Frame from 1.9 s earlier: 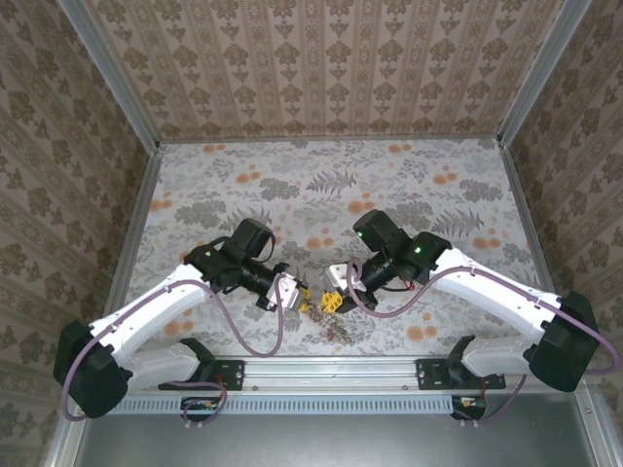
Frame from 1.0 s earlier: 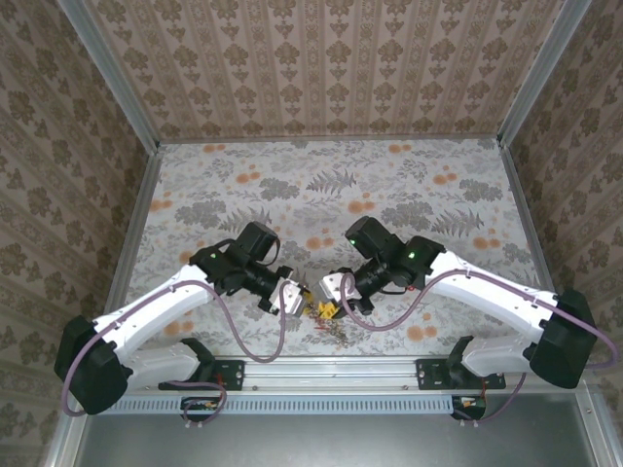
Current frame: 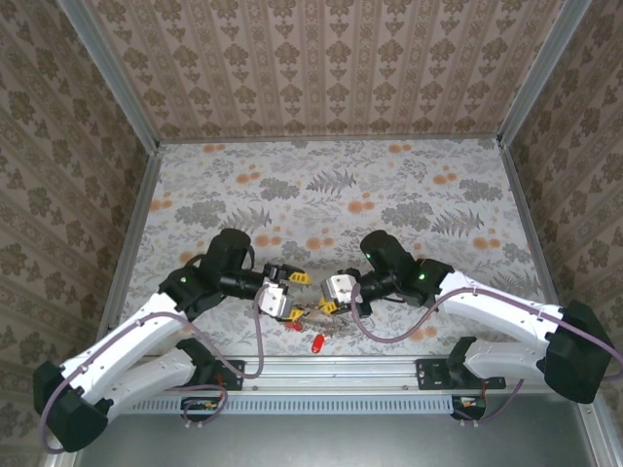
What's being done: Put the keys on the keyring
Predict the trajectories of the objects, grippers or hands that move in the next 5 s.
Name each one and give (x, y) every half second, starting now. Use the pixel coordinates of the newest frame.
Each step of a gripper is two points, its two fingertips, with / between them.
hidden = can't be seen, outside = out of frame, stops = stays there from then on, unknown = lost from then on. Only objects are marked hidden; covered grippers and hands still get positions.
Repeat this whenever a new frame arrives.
large metal keyring with tagged keys: (318, 321) (321, 317) (320, 309) (320, 309) (320, 308) (319, 304) (320, 301) (320, 300) stops
robot's left gripper: (310, 285)/(304, 310) (306, 288)/(304, 309) (309, 288)/(308, 304) (309, 290)/(309, 290) (307, 287)/(307, 287) (311, 285)/(311, 285) (313, 285)/(313, 285) (306, 278)/(307, 289) (301, 272)/(304, 285) (306, 276)/(307, 282) (308, 276)/(309, 282)
robot's right gripper: (321, 308)/(321, 307) (319, 303)/(319, 302) (316, 293)/(316, 292) (316, 290)/(316, 289) (323, 293)/(322, 282) (322, 290)/(321, 281) (317, 282)/(317, 281) (318, 278)/(318, 277) (312, 275)/(312, 274) stops

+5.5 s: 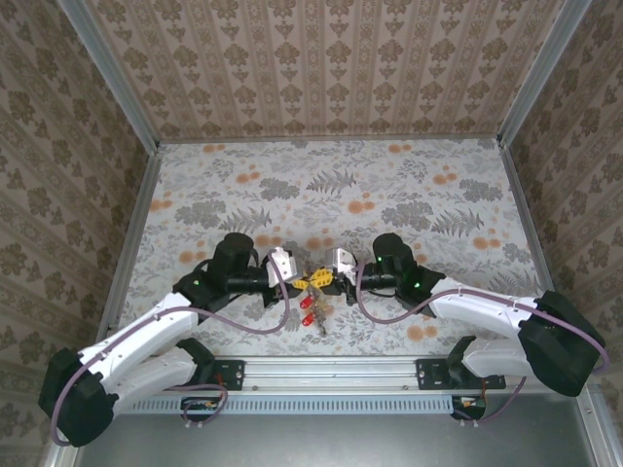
large metal keyring with tagged keys: (315, 301) (318, 301) (321, 302) (321, 301) (322, 305) (319, 307) (317, 316) (320, 322) (318, 328) (315, 325) (317, 322)
robot's left gripper: (308, 279)/(309, 285) (317, 287)/(317, 297) (307, 285)/(308, 297) (309, 286)/(310, 293) (310, 288)/(310, 288) (306, 290)/(306, 290) (307, 300)/(307, 300) stops
robot's right gripper: (311, 282)/(311, 281) (314, 288)/(314, 287) (315, 287)/(315, 286) (314, 286)/(314, 285) (313, 288)/(313, 287) (329, 291)/(328, 278) (323, 297)/(319, 282) (317, 300)/(315, 294) (314, 299)/(314, 298) (313, 300)/(313, 299) (327, 294)/(326, 282)

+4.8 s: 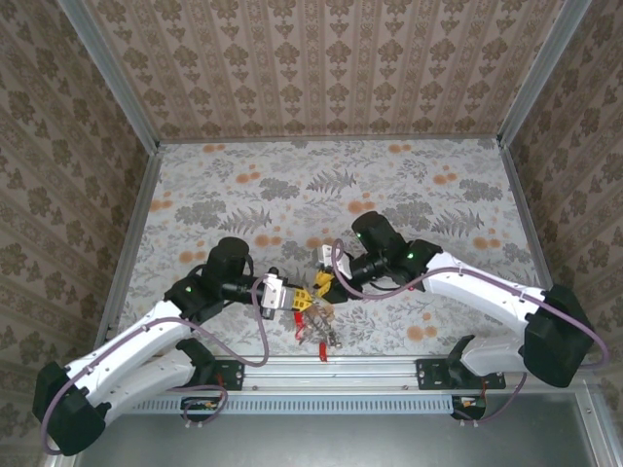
large metal keyring with tagged keys: (317, 322) (317, 322) (320, 319) (327, 313) (335, 311) (343, 311) (345, 312) (345, 315) (343, 315) stops
robot's left gripper: (311, 303)/(311, 303) (311, 300)/(311, 300) (313, 294)/(313, 294) (316, 293)/(316, 293) (316, 279)/(318, 299) (313, 282)/(315, 303) (321, 286)/(321, 287) stops
robot's right gripper: (316, 295)/(315, 287) (333, 300)/(331, 285) (321, 302)/(319, 290) (320, 292)/(320, 291) (332, 288)/(332, 287) (338, 290)/(338, 290) (339, 295)/(339, 295) (346, 293)/(346, 292) (345, 298)/(344, 297) (338, 304)/(338, 303) (338, 299)/(338, 298)

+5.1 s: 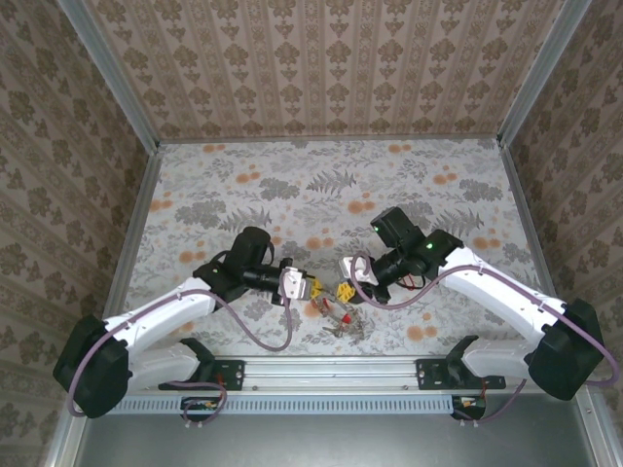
large metal keyring with tagged keys: (339, 313) (336, 313) (334, 313) (331, 313) (332, 314) (330, 314) (321, 314) (313, 308) (311, 301) stops
robot's left gripper: (321, 290)/(321, 290) (322, 294)/(322, 294) (324, 292)/(324, 292) (325, 293)/(325, 293) (325, 293)/(325, 293) (324, 292)/(324, 292) (327, 279)/(323, 294) (307, 241)/(315, 281) (293, 245)/(302, 259) (325, 276)/(327, 287) (326, 283)/(327, 291)
robot's right gripper: (339, 299)/(339, 298) (351, 299)/(347, 289) (367, 304)/(365, 296) (356, 307)/(353, 294) (352, 300)/(351, 292) (354, 299)/(354, 298) (347, 305)/(346, 304) (334, 294)/(335, 293) (329, 281)/(330, 280) stops

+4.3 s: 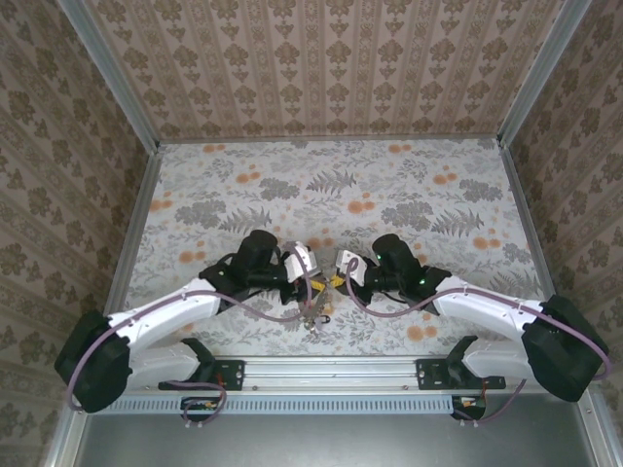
robot's left gripper: (320, 274)/(323, 286) (328, 282)/(328, 288) (323, 279)/(324, 290) (324, 281)/(325, 288) (322, 281)/(323, 288) (323, 285)/(323, 293) (325, 282)/(326, 293) (327, 283)/(328, 289) stops

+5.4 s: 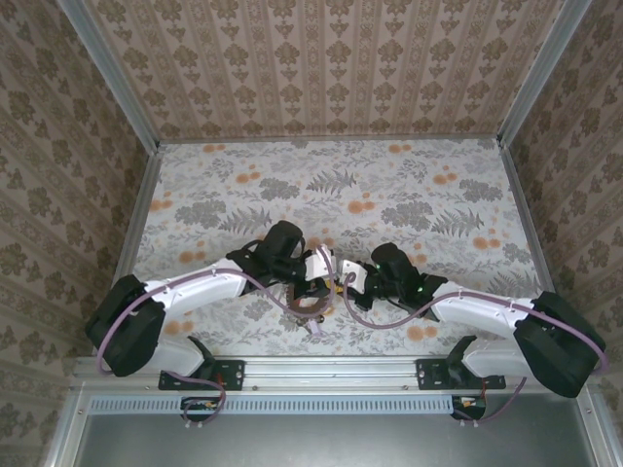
large metal keyring with tagged keys: (310, 295) (308, 293) (308, 294) (308, 294) (309, 295) (317, 295) (329, 294) (329, 297) (325, 296) stops
robot's left gripper: (336, 281)/(336, 288) (321, 280)/(322, 290) (320, 281)/(321, 293) (323, 279)/(325, 288) (326, 284)/(326, 284) stops
robot's right gripper: (333, 287)/(334, 286) (330, 283)/(331, 282) (330, 282)/(330, 281) (330, 283)/(330, 282) (331, 283)/(331, 282) (340, 284)/(342, 272) (333, 288)/(334, 277) stops

